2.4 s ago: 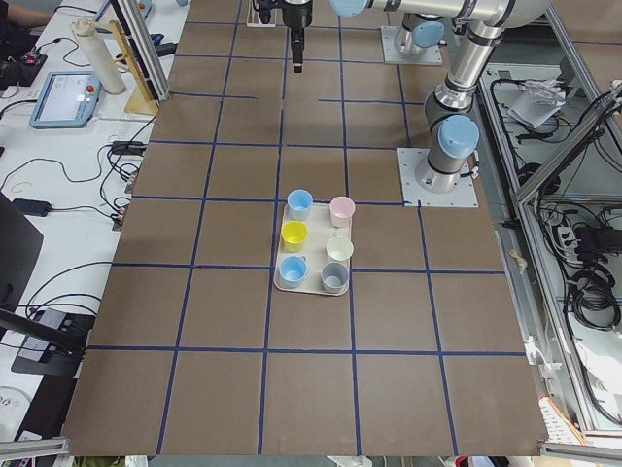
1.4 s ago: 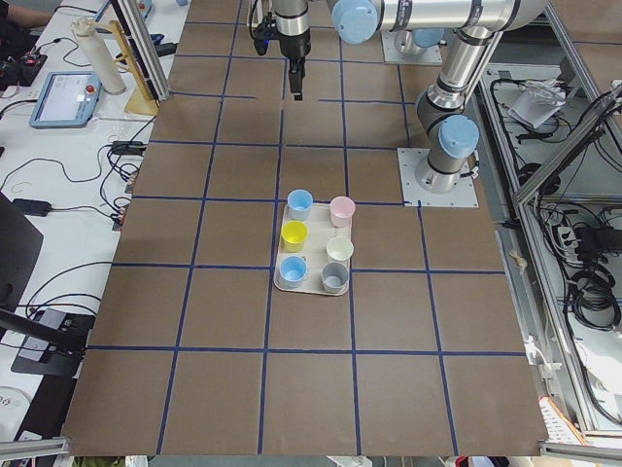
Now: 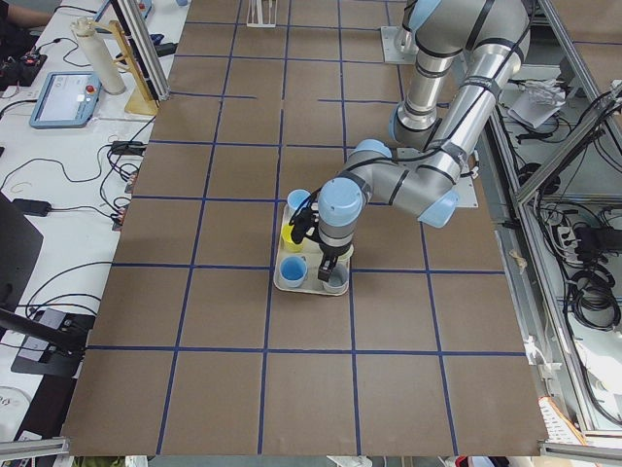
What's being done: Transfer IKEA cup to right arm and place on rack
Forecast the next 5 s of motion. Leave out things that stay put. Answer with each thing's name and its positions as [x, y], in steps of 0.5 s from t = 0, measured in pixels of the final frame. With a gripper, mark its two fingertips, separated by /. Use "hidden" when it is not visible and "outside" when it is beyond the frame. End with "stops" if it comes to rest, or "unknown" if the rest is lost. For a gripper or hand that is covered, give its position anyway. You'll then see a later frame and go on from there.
grey cup: [334, 278] hidden hidden hidden hidden hidden [321, 231] [301, 163] [291, 127] hidden hidden
robot's left gripper: [327, 275]/[338, 246] [333, 303]/[344, 274] [331, 305]/[342, 276] [327, 302]/[337, 277] [331, 291]/[332, 288] [327, 286]/[328, 285] [317, 254]/[317, 253] [296, 176]/[296, 175] [282, 98]/[282, 97] [282, 40]/[282, 39] outside

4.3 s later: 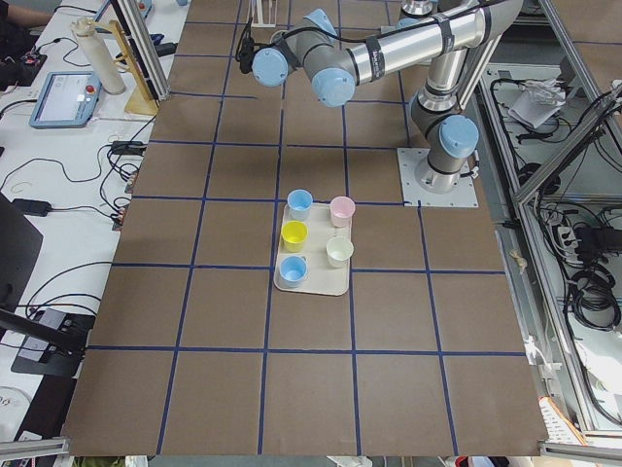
robot's left gripper: [283, 61]/[283, 60] [283, 7]/[283, 6] outside outside stops

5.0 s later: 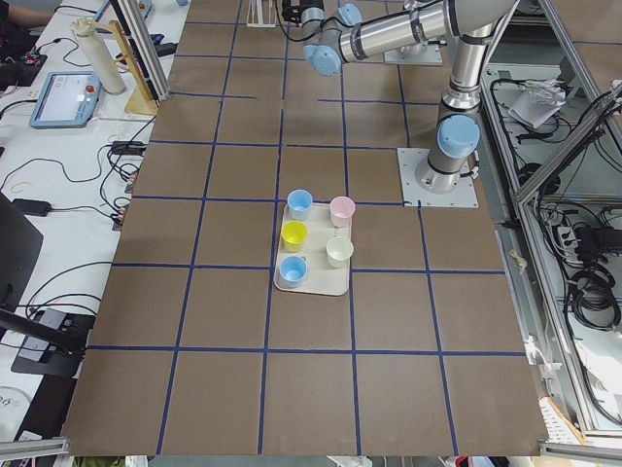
robot's left gripper: outside outside outside [291, 34]/[286, 7] [296, 69]/[293, 41] [293, 98]/[295, 71] [291, 91]/[295, 71] [297, 75]/[297, 57] stops

